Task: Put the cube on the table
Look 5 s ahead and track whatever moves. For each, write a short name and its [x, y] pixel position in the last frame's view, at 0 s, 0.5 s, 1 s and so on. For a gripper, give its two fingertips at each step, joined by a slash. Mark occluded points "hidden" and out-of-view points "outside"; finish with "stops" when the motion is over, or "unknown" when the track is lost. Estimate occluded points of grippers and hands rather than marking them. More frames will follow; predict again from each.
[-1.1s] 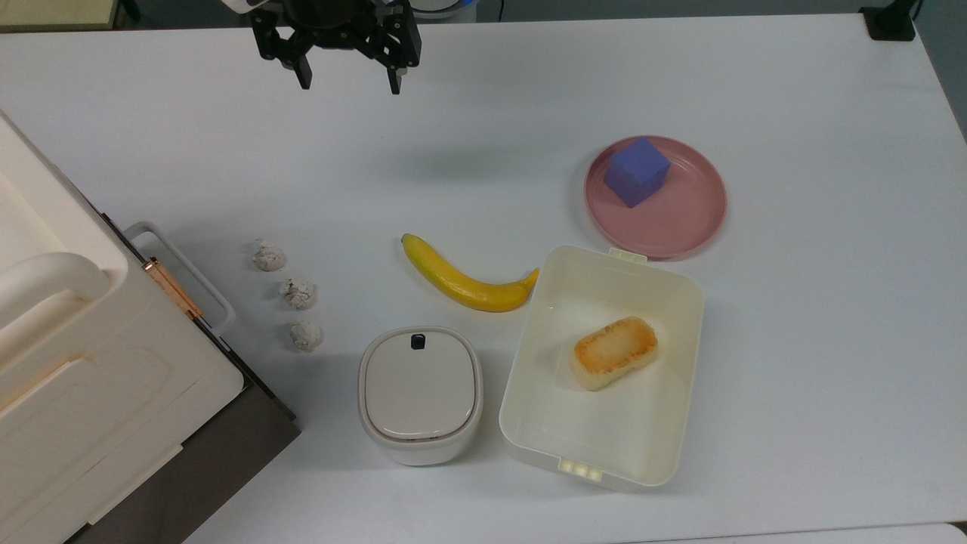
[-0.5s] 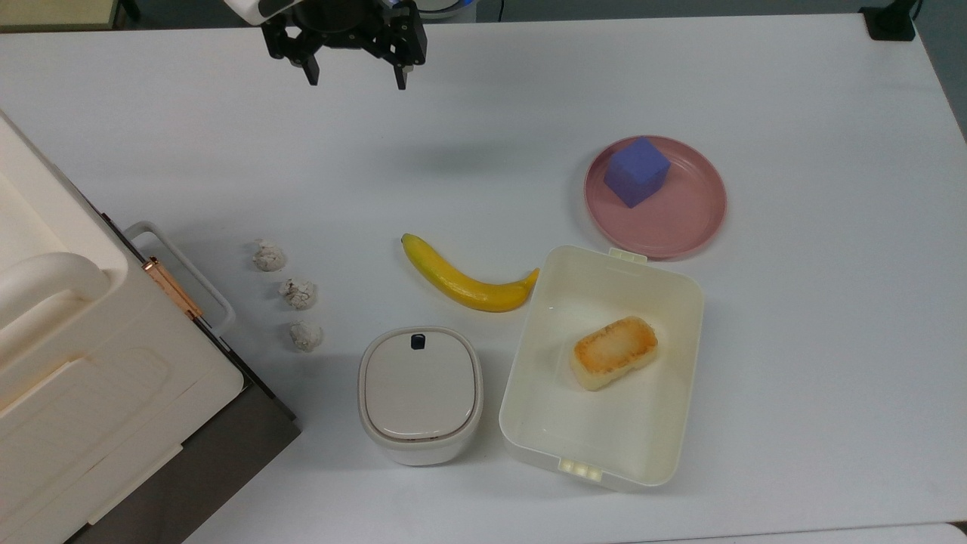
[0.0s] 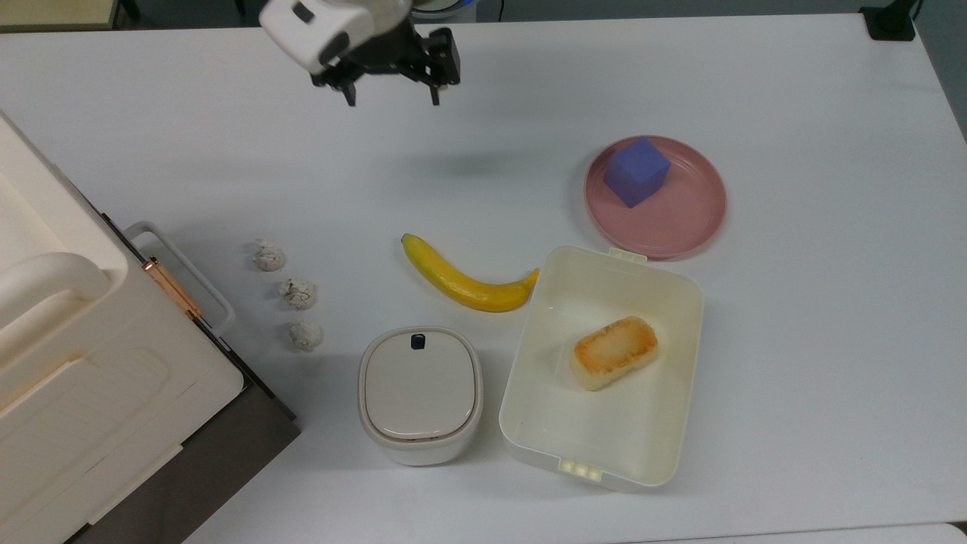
purple cube: [636, 172] [636, 172] [636, 172] [636, 172] [636, 172] [624, 173] [597, 175] [508, 174] hidden [408, 181] [408, 181]
pink plate: [656, 196] [656, 196] [656, 196] [656, 196] [656, 196] [649, 197] [632, 199] [604, 192] stops
gripper: [354, 98]/[432, 97] [429, 145]/[498, 134] [525, 158]/[585, 136] [585, 161]/[641, 137] [609, 178]/[661, 153] [627, 175]/[660, 159] [583, 184]/[614, 170] [489, 178]/[523, 162] [420, 186]/[453, 173] [360, 161]/[425, 142] [295, 28]/[380, 20]

